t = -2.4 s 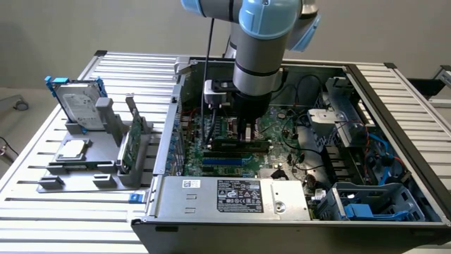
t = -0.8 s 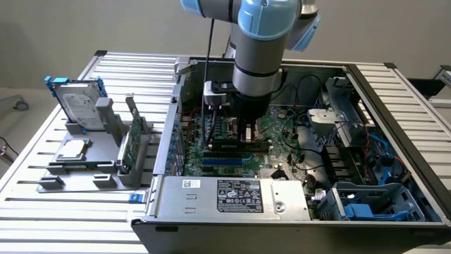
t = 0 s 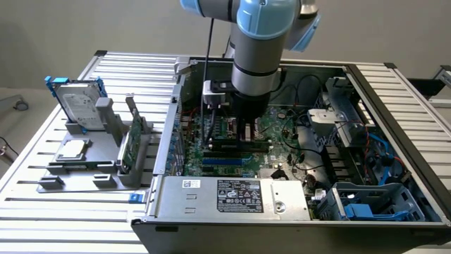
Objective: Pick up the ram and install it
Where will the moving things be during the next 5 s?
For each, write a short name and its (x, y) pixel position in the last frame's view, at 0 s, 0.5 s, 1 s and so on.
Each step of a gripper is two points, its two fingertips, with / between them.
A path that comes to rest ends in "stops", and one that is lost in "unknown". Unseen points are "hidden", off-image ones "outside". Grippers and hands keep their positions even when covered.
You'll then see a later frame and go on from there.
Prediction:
gripper: (240, 139)/(241, 150) (240, 138)/(241, 148) (240, 136)/(241, 143) stops

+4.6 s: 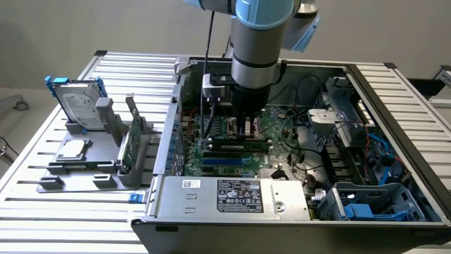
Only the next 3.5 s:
gripper: (241, 140)/(241, 140) (241, 140)/(241, 140) (241, 140)/(241, 140) (241, 140)/(241, 140) (241, 140)/(241, 140) (241, 135)/(241, 136) (242, 131)/(242, 132) (242, 130)/(242, 131)

